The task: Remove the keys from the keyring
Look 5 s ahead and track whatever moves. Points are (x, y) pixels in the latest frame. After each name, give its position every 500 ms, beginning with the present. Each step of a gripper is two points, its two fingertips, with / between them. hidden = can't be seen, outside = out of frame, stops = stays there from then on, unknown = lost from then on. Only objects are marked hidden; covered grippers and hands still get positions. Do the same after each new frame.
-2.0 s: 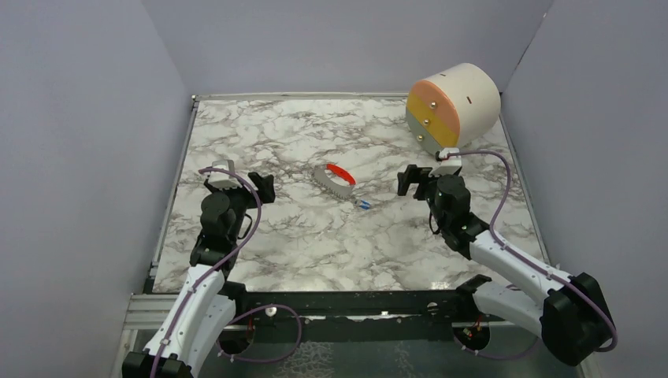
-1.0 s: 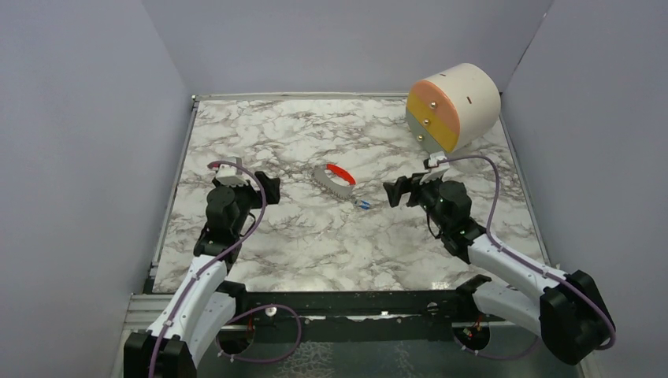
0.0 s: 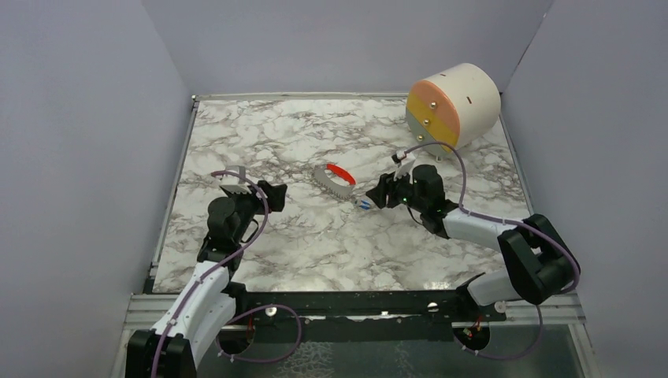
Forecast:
small blue keys: (364, 205) (364, 205) hidden (357, 207) (353, 206) hidden (362, 213) hidden hidden hidden (345, 164)
robot's left gripper: (260, 184)/(285, 184) (265, 187)/(289, 187) (266, 185)/(289, 186) (266, 184)/(289, 185) (265, 182)/(288, 182) (265, 181)/(288, 182) (265, 180)/(288, 181) (267, 181)/(286, 181) (275, 163)/(282, 164) (303, 151)/(306, 153) (328, 152)/(335, 161)
robot's right gripper: (367, 192)/(377, 187) (362, 204)/(370, 200) (358, 204)/(367, 200) (354, 202)/(363, 198) (349, 199)/(356, 196) (349, 194)/(350, 194) (356, 201)/(357, 201) (365, 177)/(366, 176) (364, 154)/(366, 153) (346, 153)/(348, 152) (342, 158)/(344, 157)

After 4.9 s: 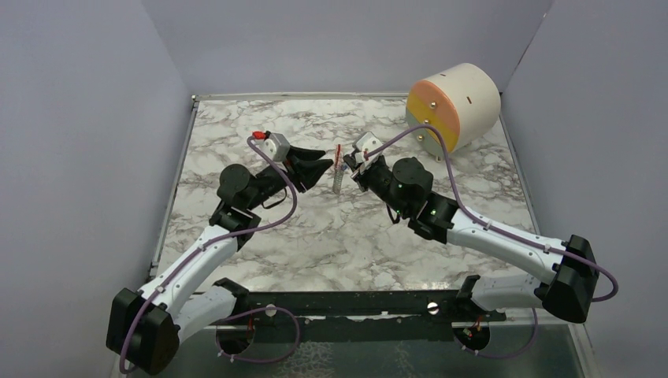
grey keyring with red handle: (338, 170) (341, 172) (340, 181) (343, 190) (332, 184) (329, 188) (335, 194) (333, 200) (327, 199) (319, 205) (317, 205)
small blue keys: (345, 164) hidden hidden hidden hidden (331, 183) (334, 186) (339, 189) (336, 192) (340, 186) (342, 183)
robot's left gripper: (326, 152)/(332, 159) (331, 154)/(338, 163) (333, 154)/(340, 163) (339, 161)/(340, 161) (333, 162)/(333, 162) (331, 168)/(331, 168) (333, 177)/(333, 177) stops
robot's right gripper: (343, 157)/(344, 156) (341, 160)/(342, 159) (340, 160)/(342, 159) (340, 161)/(341, 160) (336, 166)/(349, 154) (345, 174)/(363, 158) (343, 196)/(360, 175) (333, 199)/(348, 177) (330, 194)/(345, 171) (328, 193)/(338, 177) (336, 183)/(337, 182)

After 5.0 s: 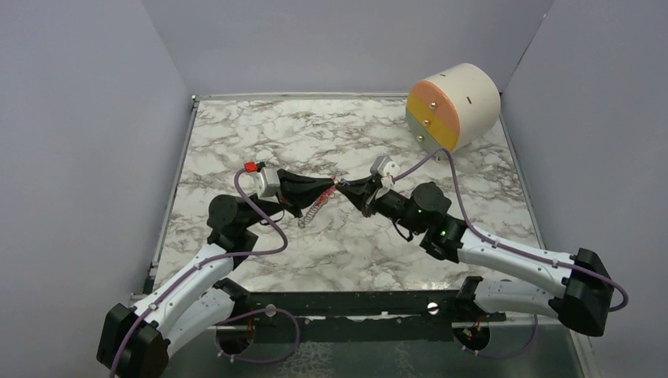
grey keyring with red handle: (317, 205) (339, 192) (347, 190) (350, 193) (343, 198) stops
robot's left gripper: (333, 179)/(333, 179) (334, 179)/(334, 179) (331, 175)/(335, 181) (334, 175)/(340, 185) (332, 170)/(338, 181) (336, 165)/(343, 176) (335, 163)/(343, 175) (335, 167)/(342, 184) (336, 169)/(343, 185) (338, 166)/(344, 181) (343, 169)/(348, 183)

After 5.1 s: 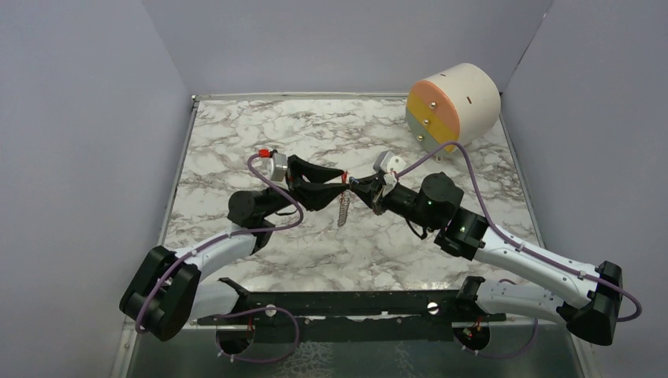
grey keyring with red handle: (344, 199) (345, 204) (335, 198) (333, 200) (327, 198) (319, 195) (319, 199) (318, 199) (322, 197) (318, 199) (313, 195)
small blue keys: (352, 182) (350, 180) (346, 180) (339, 182) (332, 182) (328, 186) (325, 189) (328, 188) (329, 188) (325, 179) (322, 170)
robot's left gripper: (344, 171)/(348, 183) (348, 181)/(348, 182) (335, 175)/(335, 175) (328, 176)/(328, 177) (323, 174)/(323, 174) (319, 172)/(319, 172) (313, 174)/(313, 174) (313, 177)/(313, 177) (316, 180)/(316, 180) (316, 181)/(316, 181) (315, 175)/(315, 175)
robot's right gripper: (346, 184)/(347, 182) (346, 182)/(347, 181) (345, 180)/(347, 178) (338, 183)/(339, 182) (329, 184)/(329, 182) (320, 192)/(321, 190) (319, 193)/(320, 191) (323, 191)/(324, 189) (327, 188)/(328, 186) (320, 180)/(321, 178) (316, 175)/(317, 173)

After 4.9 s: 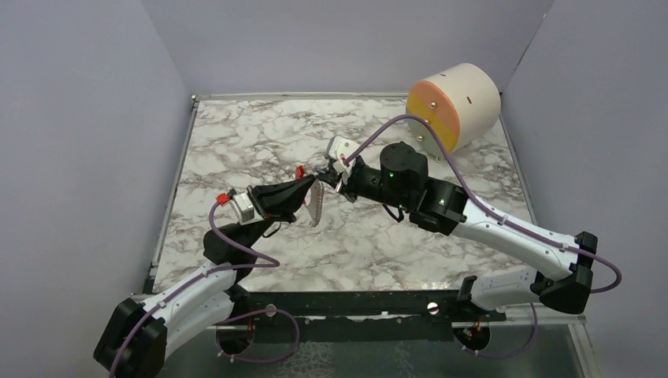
grey keyring with red handle: (312, 197) (318, 183) (324, 183) (332, 191) (327, 201) (329, 204) (331, 206) (330, 206) (329, 207) (330, 209) (334, 211)
small blue keys: (322, 171) (323, 164) (327, 161) (336, 169) (337, 179) (340, 183) stops
robot's left gripper: (315, 176)/(315, 176) (317, 177)/(322, 184) (303, 174)/(311, 186) (308, 158)/(327, 185) (319, 161)/(332, 190) (314, 167)/(323, 185) (323, 165)/(330, 179) (322, 172)/(326, 183) (330, 179)/(332, 187) (332, 181)/(335, 188) (338, 183)/(340, 194)
robot's right gripper: (316, 175)/(317, 173) (318, 167)/(319, 165) (322, 164)/(324, 162) (331, 172)/(332, 170) (332, 183)/(333, 180) (335, 185)/(336, 182) (334, 188)/(335, 185) stops

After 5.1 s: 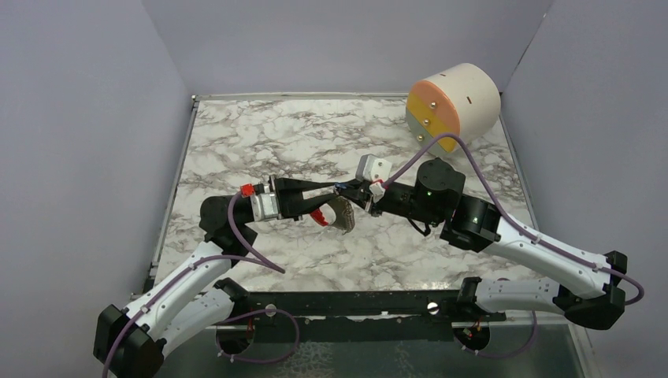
robot's left gripper: (340, 186)/(341, 193) (340, 189)/(340, 190) (341, 189)/(341, 190) (332, 181)/(332, 182) (325, 174)/(325, 175) (323, 166)/(324, 166) (320, 159)/(337, 197) (327, 166)/(337, 191) (326, 168)/(336, 197) (326, 175)/(332, 194) (331, 174)/(335, 185)

